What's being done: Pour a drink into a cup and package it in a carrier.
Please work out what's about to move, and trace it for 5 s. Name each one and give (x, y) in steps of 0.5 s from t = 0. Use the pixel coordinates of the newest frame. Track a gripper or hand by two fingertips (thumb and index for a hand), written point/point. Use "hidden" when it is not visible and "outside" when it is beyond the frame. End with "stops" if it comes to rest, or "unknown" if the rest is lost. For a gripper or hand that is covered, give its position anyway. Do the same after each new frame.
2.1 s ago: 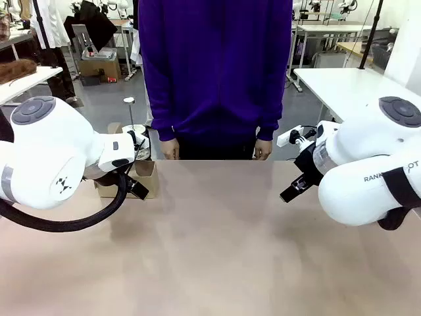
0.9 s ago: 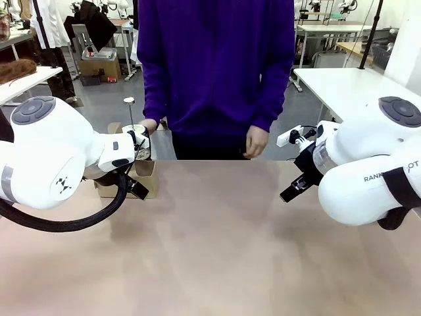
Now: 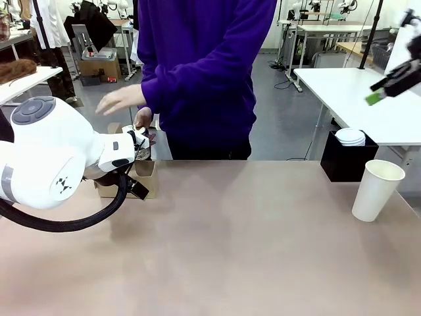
white paper cup: (377, 190) (377, 190) (377, 190) (377, 190) (377, 190) (377, 190) (377, 190) (377, 190) (375, 191) (370, 192) (369, 193)
glass French press: (137, 142) (137, 142) (137, 142) (137, 142) (137, 142) (137, 142) (137, 142) (137, 142) (137, 142) (137, 138) (134, 122)
hand on the left: (137, 128)/(134, 130) (138, 128)/(135, 130) (139, 128)/(135, 130) (139, 128)/(136, 131) (140, 128)/(137, 131) (141, 129)/(137, 132) (141, 129)/(137, 132) outside outside (142, 127)/(144, 134) (136, 113)/(132, 118)
hand on the right: (110, 109)/(96, 112) (110, 113)/(95, 116) (112, 118)/(96, 121) (113, 121)/(97, 125) (114, 124)/(99, 129) (115, 128)/(101, 132) (117, 130)/(104, 135) (120, 132)/(109, 137) (121, 132)/(110, 137) (122, 126)/(110, 131) (122, 101)/(111, 104)
robot's right gripper: (367, 92)/(360, 102) (394, 105)/(397, 115) (393, 110)/(396, 118) (413, 122)/outside outside (414, 167)/outside (399, 175)/(407, 194) (384, 180)/(391, 198) (374, 180)/(381, 198) (358, 183)/(366, 201) (354, 185)/(360, 198)

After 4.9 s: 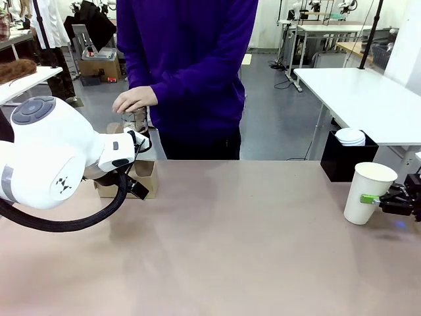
white paper cup: (368, 193) (369, 192) (356, 161) (303, 145) (256, 140) (254, 144) (253, 146) stops
glass French press: (136, 126) (124, 103) (126, 95) (165, 89) (208, 88) (220, 98) (229, 107) (228, 110) (230, 109) (232, 108) (235, 108)
hand on the left: (136, 113)/(132, 118) outside outside outside (198, 59)/(194, 74) (212, 70)/(209, 84) (224, 80)/(222, 92) (233, 84)/(231, 93) (238, 81)/(236, 92) (244, 79)/(242, 91) (253, 78)/(250, 91)
hand on the right: (124, 107)/(113, 111) (114, 77)/(102, 79) (115, 66)/(103, 68) (158, 55)/(152, 58) (205, 49)/(208, 55) (221, 61)/(230, 70) (234, 72)/(250, 84) (239, 79)/(258, 95) (241, 79)/(259, 97) (243, 79)/(260, 100) (247, 81)/(263, 104)
robot's right gripper: (354, 184)/(360, 199) (355, 184)/(361, 198) (344, 152)/(344, 162) (280, 124)/(274, 130) (252, 134)/(243, 139) (249, 140)/(241, 146) stops

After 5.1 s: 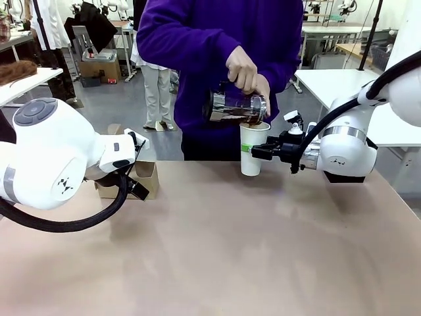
white plastic lid: hidden hidden hidden hidden hidden hidden hidden hidden (274, 84) (262, 107) (255, 124)
glass French press: (236, 107) (235, 112) (230, 115) (180, 120) (157, 126) (140, 132) (122, 139) (119, 140) stops
hand on the left: (255, 78)/(252, 92) (246, 82)/(244, 95) (224, 89)/(222, 99) (172, 94)/(169, 107) (169, 110)/(167, 121) (178, 129)/(177, 137) (188, 148)/(187, 153) (217, 149)/(219, 154) (236, 146)/(239, 165) (240, 140)/(241, 170) (241, 138)/(240, 168)
hand on the right: (247, 82)/(264, 105) (241, 83)/(260, 103) (223, 79)/(244, 90) (175, 82)/(177, 93) (208, 89)/(210, 97) (261, 97)/(268, 101) (314, 106)/(326, 105) (344, 120)/(359, 126) (302, 99)/(310, 111) (252, 106)/(255, 114) (242, 122)/(246, 128)

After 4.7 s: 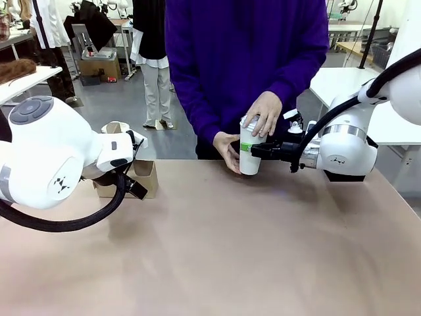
white paper cup: (251, 147) (251, 149) (252, 149) (252, 148) (254, 142) (270, 112) (284, 89) (290, 81) (296, 73) stops
white plastic lid: (254, 122) (255, 126) (256, 126) (256, 126) (258, 120) (275, 85) (289, 58) (296, 46) (302, 35) stops
glass French press: (119, 140) (119, 140) (119, 140) (119, 140) (119, 140) (123, 139) (162, 129) (221, 111) (281, 94) hidden hidden
hand on the left: (240, 137)/(241, 169) (241, 138)/(240, 168) (209, 150)/(204, 164) (170, 156)/(164, 159) (136, 136)/(127, 138) (130, 125)/(119, 125) (168, 115)/(159, 116) (220, 95)/(216, 100) (272, 75)/(273, 84) outside outside
hand on the right: (243, 122)/(245, 126) (241, 122)/(247, 128) (257, 130)/(264, 135) (270, 139)/(275, 143) (270, 150)/(274, 154) (272, 156)/(273, 159) outside outside outside outside outside
robot's left gripper: (144, 197)/(122, 183) (144, 197)/(122, 183) (144, 197)/(122, 183) (144, 197)/(122, 183) (144, 197)/(122, 183) (144, 197)/(122, 182) (144, 197)/(123, 182) (144, 197)/(123, 182) (144, 197)/(123, 182) (144, 196)/(122, 182) (139, 168)/(113, 156)
robot's right gripper: (249, 141)/(241, 146) (250, 143)/(241, 148) (250, 142)/(241, 147) (249, 142)/(241, 147) (250, 142)/(241, 147) (267, 104)/(258, 110) (287, 66)/(278, 72) stops

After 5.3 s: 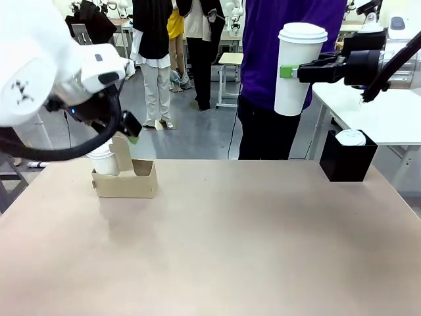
cardboard cup carrier: (125, 171) (125, 171) (125, 171) (125, 171) (125, 171) (125, 171) (125, 171) (129, 169) (138, 161) (172, 183) (212, 212)
white lidded paper cup: (106, 164) (106, 164) (106, 164) (106, 164) (106, 164) (106, 164) (106, 164) (109, 161) (117, 152) (150, 174) (189, 203)
hand on the right: outside outside outside outside outside outside outside (264, 94)/(270, 97) outside outside (248, 98)/(251, 101)
robot's left gripper: (136, 139)/(105, 129) (126, 117)/(93, 111) (128, 126)/(97, 124) (130, 130)/(99, 128) (129, 131)/(103, 130) (120, 133)/(115, 133) (121, 136)/(118, 136) (121, 136)/(121, 136) (128, 126)/(128, 126) (175, 134)/(174, 134) (208, 166)/(207, 166)

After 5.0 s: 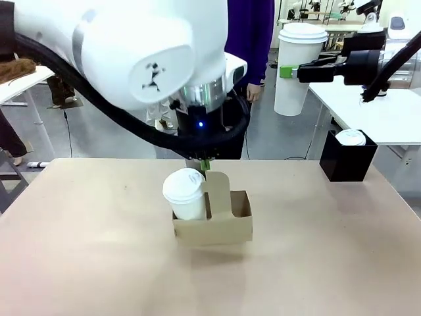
white paper cup: (297, 71) (297, 71) (297, 71) (297, 71) (285, 99) (275, 127) (267, 149) (263, 154) (251, 159) (241, 171) (238, 180)
white plastic lid: (303, 33) (303, 33) (303, 33) (303, 33) (289, 64) (278, 95) (269, 120) (266, 125) (256, 130) (246, 144) (242, 152)
cardboard cup carrier: (212, 212) (213, 222) stops
white lidded paper cup: (189, 203) (192, 213) stops
hand on the left: outside outside outside outside outside outside (186, 146)/(182, 150) (174, 158)/(169, 161) (177, 161)/(171, 165) (186, 160)/(181, 163) (191, 158)/(185, 161)
hand on the right: (248, 98)/(251, 101) (252, 107)/(254, 111) (251, 113)/(253, 116) (243, 117)/(244, 120) (248, 126)/(249, 129) (257, 127)/(259, 131) (264, 122)/(268, 127) outside outside outside outside
robot's left gripper: (208, 166)/(207, 166) (213, 183)/(212, 183) (215, 185)/(214, 185) (231, 181)/(197, 181) (229, 167)/(193, 166) (165, 146)/(131, 145) (136, 153)/(108, 147) (136, 154)/(109, 148) (122, 156)/(103, 147) (99, 162)/(93, 150) (87, 171)/(85, 158)
robot's right gripper: (289, 65)/(280, 71) (289, 65)/(280, 71) (289, 65)/(280, 71) (289, 65)/(280, 71) (278, 88)/(273, 95) (259, 135)/(266, 145) (254, 142)/(259, 154) (250, 147)/(258, 160) (234, 150)/(248, 166) (225, 163)/(238, 179) (220, 176)/(234, 191)

